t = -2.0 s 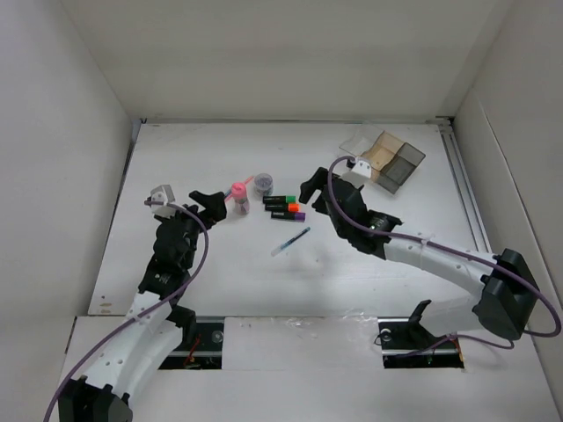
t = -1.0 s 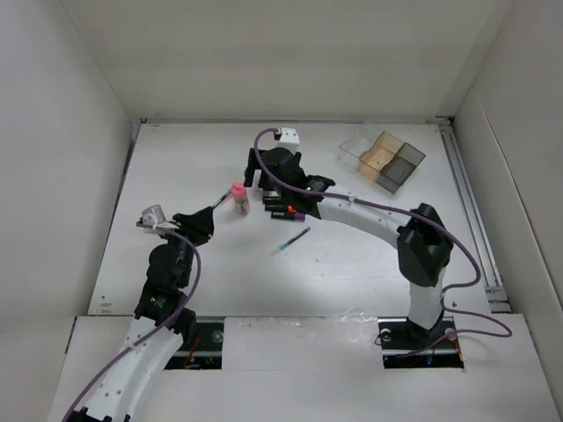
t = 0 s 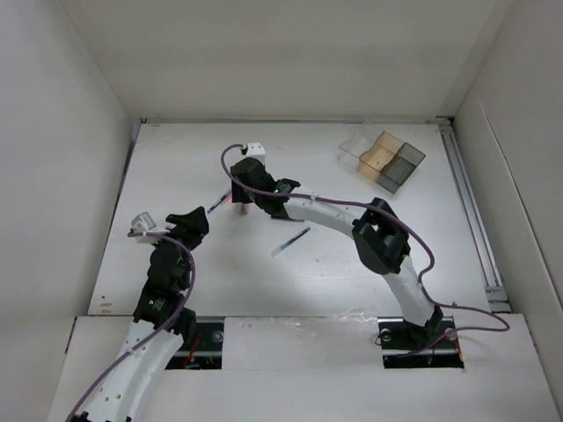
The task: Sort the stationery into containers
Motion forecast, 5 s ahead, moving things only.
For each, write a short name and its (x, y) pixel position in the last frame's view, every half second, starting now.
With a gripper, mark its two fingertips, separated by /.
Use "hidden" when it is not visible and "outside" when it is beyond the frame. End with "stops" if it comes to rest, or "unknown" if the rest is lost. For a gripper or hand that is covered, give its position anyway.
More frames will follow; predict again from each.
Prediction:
pink-capped clear tube: (240, 198) (280, 145) (371, 97) (369, 118) (370, 131) stops
small clear jar of paper clips: hidden (263, 184) (263, 184) (263, 184) (263, 184) (263, 184) (263, 184) (263, 184) (263, 184) (263, 184) (303, 132)
robot's left gripper: (188, 218)/(200, 207) (203, 211)/(218, 204) (218, 211)/(234, 205) (222, 211)/(238, 206) (223, 211)/(239, 206) (222, 211)/(238, 207) (218, 211)/(235, 207) stops
robot's right gripper: (235, 191)/(248, 189) (279, 132)/(293, 135) (378, 83)/(389, 91) (373, 105)/(384, 113) (371, 121)/(382, 128) (365, 119)/(385, 130) (327, 108)/(336, 111) (252, 178)/(278, 175) (253, 184)/(276, 181) (257, 181)/(273, 179) (290, 130)/(308, 133)

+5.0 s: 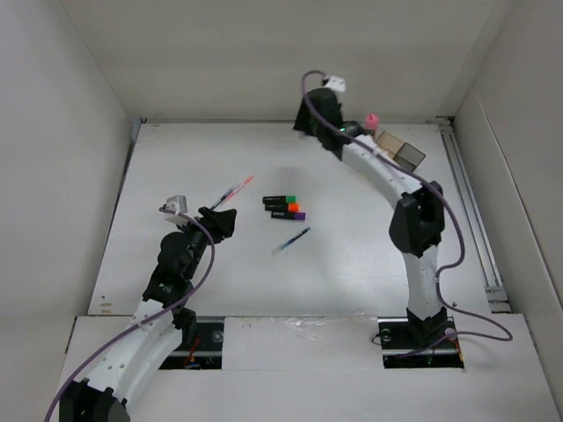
small clear jar of paper clips: (304, 129) (347, 130) (352, 147) (350, 151) stops
blue pen with clear cap: (291, 241) (291, 241) (291, 241) (291, 241) (291, 241) (291, 241) (291, 241) (291, 241) (296, 242) (312, 237) (359, 173)
robot's left gripper: (217, 214)/(233, 209) (220, 214)/(236, 210) (220, 213)/(236, 209) (220, 213)/(236, 209) (224, 215)/(240, 211) (235, 218)/(250, 215) (236, 215)/(250, 213) stops
robot's right gripper: (300, 121)/(318, 125) (357, 113)/(373, 121) (353, 132)/(368, 139) (350, 134)/(372, 144) (354, 132)/(363, 137) (325, 185)/(325, 185) (296, 229)/(311, 232) (295, 231)/(305, 234) (305, 233)/(310, 235) (310, 234)/(311, 234) (359, 171)/(359, 171)

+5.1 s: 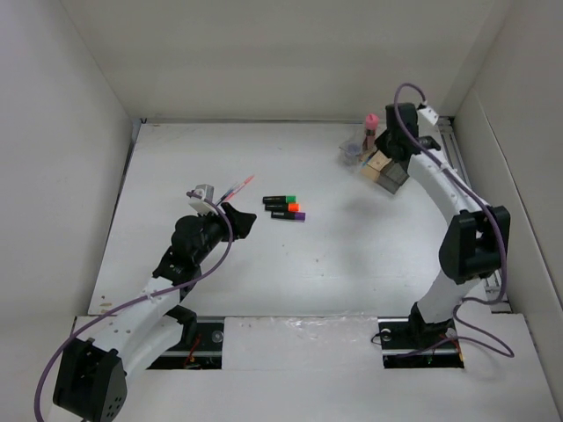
blue pen with clear cap: (370, 158) (386, 153) (384, 155) (381, 158) stops
robot's left gripper: (240, 215)/(254, 214) (242, 217)/(257, 216) (243, 217)/(257, 217) (239, 216)/(254, 214) (214, 203)/(231, 195) (206, 200)/(218, 194) (212, 195)/(225, 192) (208, 196)/(221, 196) (204, 201)/(216, 202) (209, 204)/(217, 204) (213, 206)/(216, 206)
robot's right gripper: (382, 144)/(383, 145) (400, 141)/(401, 142) (400, 140)/(401, 140) (391, 140)/(400, 147) (339, 177)/(339, 177) (335, 193)/(339, 194) stops

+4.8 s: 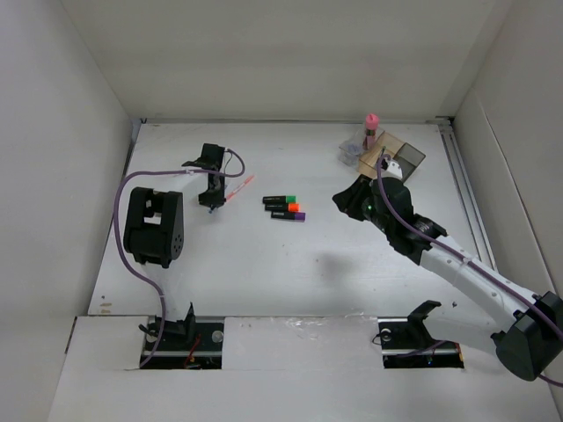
blue pen with clear cap: (217, 198) (212, 194) (250, 177) (277, 184) (290, 185) (314, 176) (362, 159) (381, 154) stops
robot's left gripper: (211, 206)/(217, 206) (212, 205)/(215, 205) (249, 173)/(252, 173) (278, 202)/(280, 202) (285, 206)/(286, 206) (276, 201)/(288, 204) (265, 199)/(280, 203) (264, 202)/(279, 204) (252, 202)/(270, 202) (234, 186)/(250, 181) (225, 181)/(245, 176)
robot's right gripper: (334, 196)/(340, 198) (331, 196)/(340, 200) (315, 200)/(329, 202) (284, 193)/(300, 196) (280, 189)/(285, 189) (316, 162)/(317, 163) (394, 137)/(395, 138) (390, 142)/(393, 146) (382, 148)/(390, 156) (350, 171)/(350, 171) (342, 182)/(351, 187)

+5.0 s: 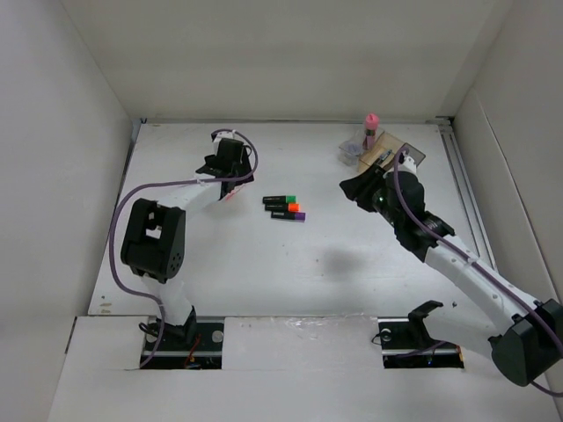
thin orange-pink pen: (238, 189) (238, 189) (239, 187) (244, 186) (291, 196) (306, 201) (312, 205) (362, 155) (376, 154) (373, 156) (372, 156)
robot's left gripper: (226, 180)/(246, 176) (231, 190)/(250, 190) (234, 193)/(241, 193) (244, 190)/(247, 190) (290, 199)/(292, 199) (308, 208)/(309, 208) (309, 211)/(313, 213) (291, 196)/(306, 203) (277, 199)/(296, 203) (273, 201)/(292, 204) (272, 200)/(282, 202)
robot's right gripper: (341, 182)/(350, 188) (342, 183)/(351, 188) (343, 182)/(352, 187) (330, 185)/(346, 192) (309, 194)/(323, 199) (308, 196)/(320, 200) (311, 199)/(311, 199) (362, 153)/(362, 154) (392, 140)/(393, 141) (386, 142)/(395, 154) (381, 151)/(381, 151)

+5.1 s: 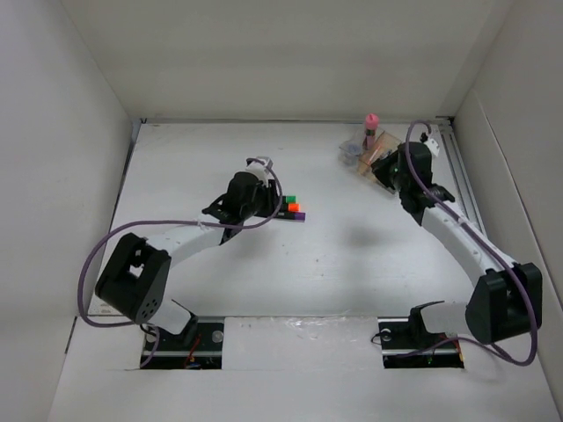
black highlighter with purple cap: (288, 215) (288, 215) (288, 215) (292, 217) (296, 222) (298, 228) (298, 229) (303, 233) (320, 223) (324, 217) (326, 208)
robot's left gripper: (273, 202)/(281, 203) (279, 209)/(290, 213) (281, 211)/(292, 216) (284, 210)/(295, 215) (287, 223)/(300, 227) (287, 227)/(306, 233) (290, 230)/(299, 233) (296, 234)/(302, 237) (314, 223)/(320, 226) (313, 228)/(320, 231) (300, 216)/(319, 226)
robot's right gripper: (374, 164)/(374, 164) (365, 178)/(370, 183) (363, 181)/(369, 186) (362, 182)/(368, 188) (361, 182)/(368, 187) (361, 182)/(368, 188) (360, 181)/(368, 188) (355, 188)/(367, 199) (331, 206)/(346, 217) (320, 214)/(323, 216) (353, 168)/(356, 171)

